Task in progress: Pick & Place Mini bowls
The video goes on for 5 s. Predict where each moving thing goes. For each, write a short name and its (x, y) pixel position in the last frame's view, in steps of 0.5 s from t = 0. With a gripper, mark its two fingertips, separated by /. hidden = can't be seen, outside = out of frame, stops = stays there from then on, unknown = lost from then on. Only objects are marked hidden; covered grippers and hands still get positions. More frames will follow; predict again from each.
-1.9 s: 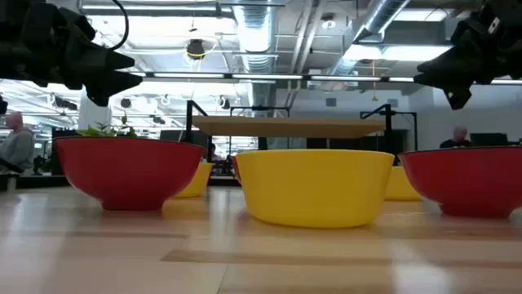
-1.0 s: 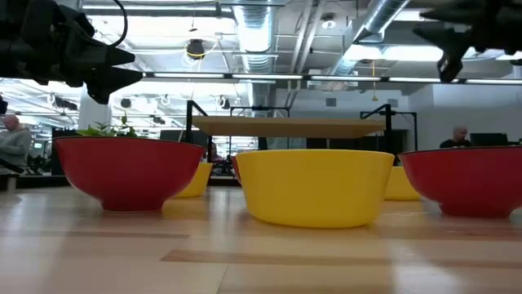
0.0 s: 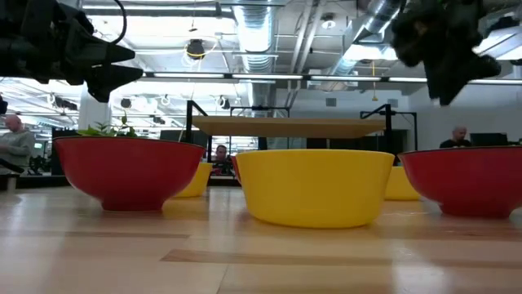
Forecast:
small yellow bowl: (395, 183) (395, 183) (395, 183) (395, 183) (395, 183) (395, 183) (395, 183) (395, 183) (386, 183) (379, 182) (364, 147)
robot's left gripper: (143, 73)/(132, 56) (143, 71)/(132, 54) (143, 68)/(133, 51) (143, 65)/(133, 47) (143, 63)/(133, 45) (143, 62)/(133, 44) (143, 61)/(132, 43) (143, 58)/(132, 39) (143, 55)/(132, 36) (143, 54)/(132, 35) (143, 50)/(132, 31)
robot's right gripper: (436, 107)/(445, 112) (420, 135)/(436, 139) (419, 160)/(440, 163) (417, 177)/(437, 179) (415, 178)/(418, 178) (415, 183)/(421, 184) (413, 189)/(417, 189) (407, 180)/(418, 182) (411, 180)/(415, 181) (412, 174)/(412, 174) (397, 147)/(397, 147)

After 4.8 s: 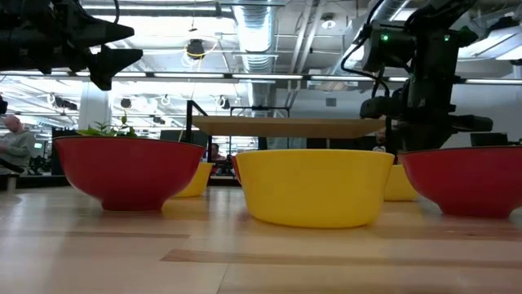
small yellow bowl: (383, 182) (336, 93) (288, 54) (258, 40) (249, 33) (248, 35) (248, 48) (247, 67) (247, 87) (235, 69) (232, 43)
robot's left gripper: (143, 53)/(132, 33) (142, 42)/(130, 15) (137, 21)/outside (132, 7)/outside outside (140, 14)/outside (147, 26)/outside (150, 30)/(137, 0) (150, 31)/(138, 1) (150, 31)/(138, 1) (162, 13)/outside
robot's right gripper: (415, 172)/(415, 172) (360, 88)/(360, 88) (309, 54)/(309, 54) (281, 27)/(281, 27) (275, 28)/(275, 28) (267, 38)/(267, 38) (276, 30)/(276, 30) (266, 57)/(266, 57) (267, 92)/(267, 92) (254, 74)/(254, 74) (255, 40)/(255, 40)

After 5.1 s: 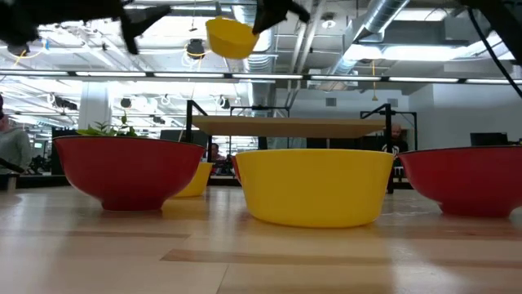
small yellow bowl: (232, 38) (253, 5) (253, 0) (243, 0) (239, 0) (241, 0) hidden hidden (221, 0) (225, 11) (246, 13)
robot's left gripper: (174, 6)/outside outside outside outside outside outside outside outside outside (208, 22)/(208, 22) (231, 32)/(231, 32)
robot's right gripper: (255, 31)/(255, 31) outside outside outside outside outside outside outside outside outside outside

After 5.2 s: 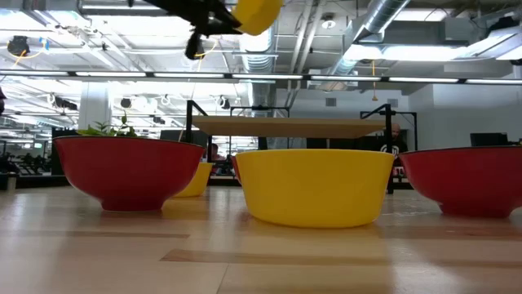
small yellow bowl: (257, 10) (252, 48) (244, 82) (241, 94) (242, 102) (242, 102) (242, 96) (245, 87) (248, 101) (244, 105) (242, 109)
robot's left gripper: (245, 32)/(245, 32) (239, 59)/(239, 59) (225, 94)/(225, 94) (220, 105)/(220, 105) (220, 110)/(221, 110) (221, 109)/(221, 109) (229, 92)/(229, 92) (223, 94)/(223, 94) (223, 107)/(223, 107) (220, 108)/(220, 108) (217, 111)/(219, 110)

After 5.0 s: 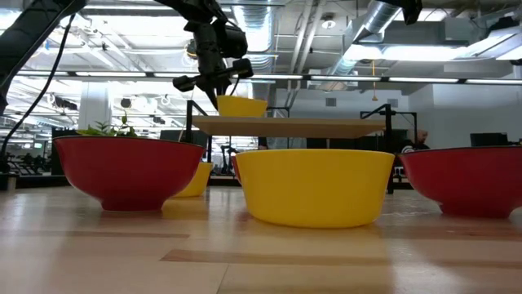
robot's left gripper: (217, 111)/(219, 110) (216, 111)/(219, 110) (218, 65)/(223, 62) outside outside (147, 73)/(153, 71) (113, 104)/(120, 103) (125, 134)/(133, 132) (137, 157)/(145, 155) (136, 157)/(144, 156) (125, 171)/(133, 170)

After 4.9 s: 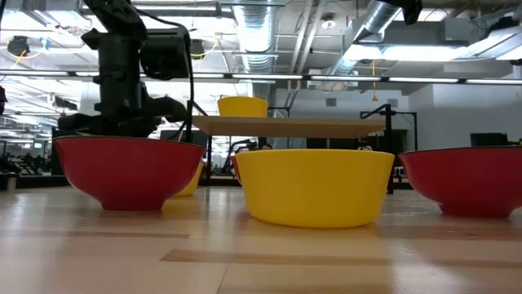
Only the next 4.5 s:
small yellow bowl: (166, 179) (170, 179) (162, 179) (172, 98) hidden hidden hidden (248, 25) (243, 62) (241, 80)
robot's left gripper: (120, 172)/(128, 171) (129, 173)/(137, 172) (126, 185)/(126, 185) (144, 146)/(145, 146) (200, 24)/(200, 24) outside outside (234, 43)/(234, 43) (226, 75)/(226, 75) (224, 92)/(224, 92)

